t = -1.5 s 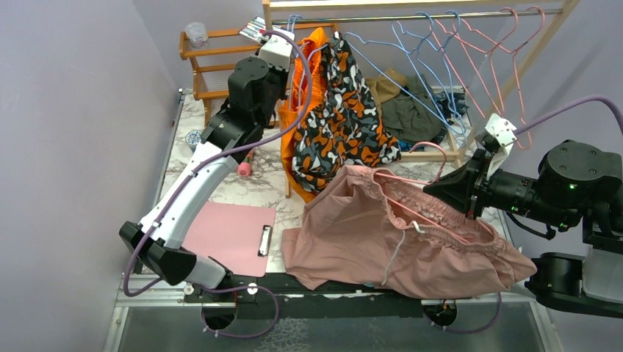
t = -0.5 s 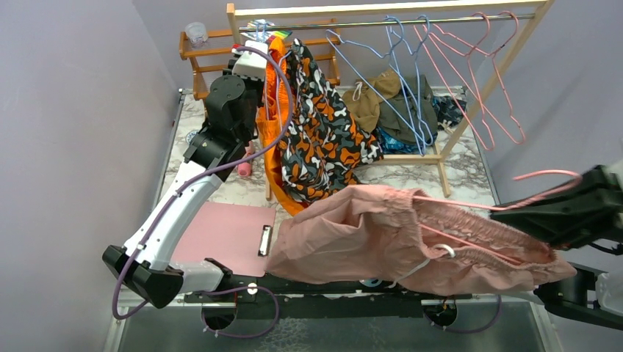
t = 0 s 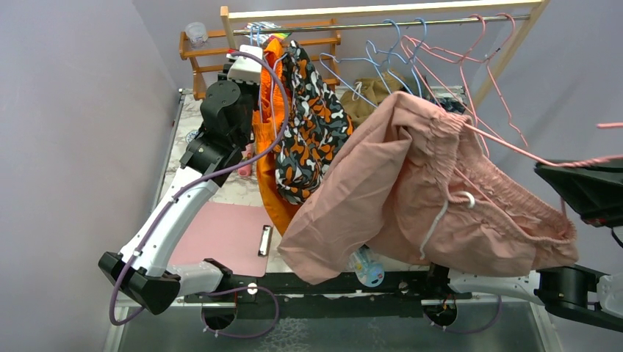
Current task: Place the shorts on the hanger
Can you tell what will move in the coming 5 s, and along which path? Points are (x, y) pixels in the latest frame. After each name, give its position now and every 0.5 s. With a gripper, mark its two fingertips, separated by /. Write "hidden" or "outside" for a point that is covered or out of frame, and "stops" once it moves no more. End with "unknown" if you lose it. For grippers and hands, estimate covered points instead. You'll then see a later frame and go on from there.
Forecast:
pink shorts: (424, 194) (431, 188) (437, 182) (415, 192) (397, 162) (390, 165) (378, 166) (368, 170) (370, 157) (363, 162) (357, 151)
pink wire hanger: (508, 177) (486, 166) (464, 156) (413, 163) (391, 119) (381, 119) (362, 118) (346, 110) (362, 84) (344, 90) (341, 80)
orange shorts: (276, 138) (278, 145) (279, 153) (277, 158) (280, 159) (283, 165) (278, 170) (275, 158) stops
camouflage shorts: (313, 132) (314, 139) (315, 145) (313, 150) (314, 154) (315, 156) (316, 157) (306, 154) stops
robot's left gripper: (236, 73)/(244, 74) (235, 72)/(243, 73) (235, 73)/(243, 74) (236, 76)/(244, 77) (245, 86)/(258, 89) (239, 100)/(266, 108) (201, 125)/(239, 128) (200, 133)/(238, 134) (199, 153)/(234, 151) (203, 164)/(237, 162) (203, 163)/(236, 161)
robot's right gripper: (539, 161)/(539, 161) (526, 121)/(526, 121) (551, 127)/(551, 127) (412, 148)/(412, 148) (395, 108)/(395, 108) (383, 111)/(383, 111) (360, 111)/(360, 111) (339, 108)/(339, 108) (370, 71)/(370, 71) (342, 89)/(342, 89) (347, 67)/(347, 67)

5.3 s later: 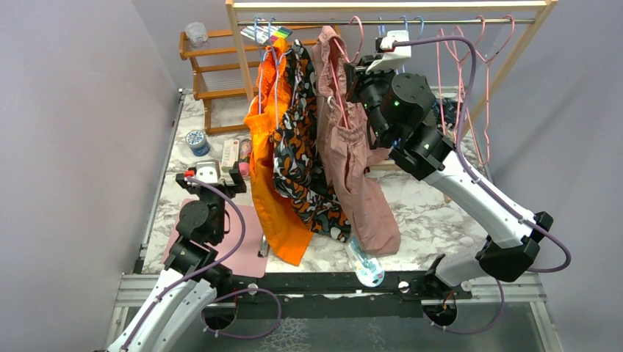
pink wire hanger: (344, 74) (346, 69) (344, 70) (343, 71) (343, 72) (336, 71) (329, 70) stops
robot's left gripper: (203, 163)/(236, 161) (204, 164)/(237, 162) (204, 164)/(238, 162) (206, 164)/(239, 163) (207, 164)/(240, 163) (207, 164)/(240, 163) (209, 165)/(241, 164) (209, 165)/(241, 165) (202, 172)/(235, 166) (196, 185)/(227, 173) (203, 191)/(231, 176)
robot's right gripper: (347, 62)/(347, 62) (350, 57)/(350, 57) (345, 57)/(345, 57) (330, 70)/(350, 65) (353, 92)/(368, 86) (338, 98)/(343, 95) (318, 95)/(324, 92) (305, 107)/(321, 97) (345, 130)/(369, 110) (387, 169)/(412, 151) (371, 202)/(391, 185)

